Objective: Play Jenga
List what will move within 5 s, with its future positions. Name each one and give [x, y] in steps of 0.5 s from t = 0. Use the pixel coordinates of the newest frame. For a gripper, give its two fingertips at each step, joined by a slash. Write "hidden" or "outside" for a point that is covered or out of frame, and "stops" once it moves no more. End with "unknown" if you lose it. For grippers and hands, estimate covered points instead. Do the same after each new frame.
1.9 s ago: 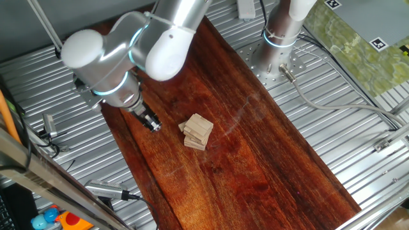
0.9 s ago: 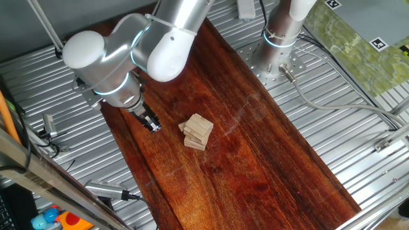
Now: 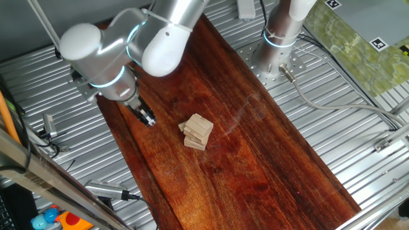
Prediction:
black robot gripper: [151, 126]/[156, 122] [149, 122]/[153, 119] [150, 123]/[154, 120] [151, 124]/[155, 121] [152, 126]/[156, 123] [154, 129]/[157, 126] [157, 131]/[160, 129] [158, 132]/[162, 129] [158, 132]/[161, 129] [157, 131]/[160, 128] [156, 129]/[159, 126]

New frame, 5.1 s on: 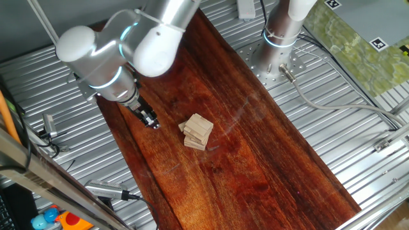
black robot gripper: [156, 128]/[159, 126] [160, 127]/[164, 124] [163, 126]/[167, 124] [166, 126]/[169, 123] [166, 126]/[169, 123] [166, 126]/[169, 123] [164, 125]/[167, 123] [165, 124]/[168, 121] stops

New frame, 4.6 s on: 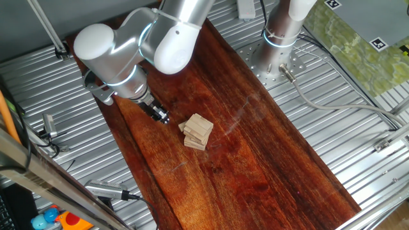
black robot gripper: [166, 123]/[169, 121] [169, 125]/[172, 122] [172, 126]/[175, 123] [174, 127]/[178, 125] [174, 128]/[177, 126] [173, 129]/[177, 126] [174, 131]/[177, 128] [175, 134]/[178, 131] [176, 133]/[180, 130] [179, 130]/[182, 128] [178, 126]/[181, 123]

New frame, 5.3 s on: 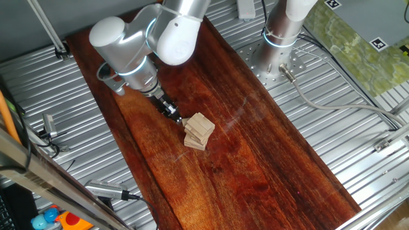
black robot gripper: [178, 123]/[181, 121] [173, 126]/[176, 123] [171, 128]/[174, 126] [173, 129]/[176, 127] [175, 130]/[178, 127] [177, 131]/[180, 128] [179, 131]/[182, 128] [181, 130]/[184, 127] [184, 126]/[187, 123] [187, 121]/[190, 119] [190, 117]/[194, 114]

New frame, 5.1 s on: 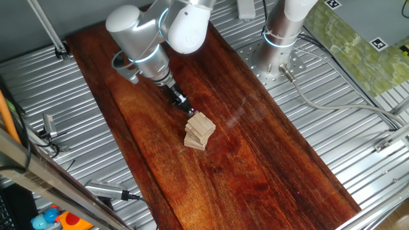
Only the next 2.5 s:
black robot gripper: [191, 116]/[194, 113] [191, 116]/[194, 113] [180, 114]/[183, 111] [171, 116]/[176, 112] [166, 119]/[171, 114] [163, 120]/[168, 114]

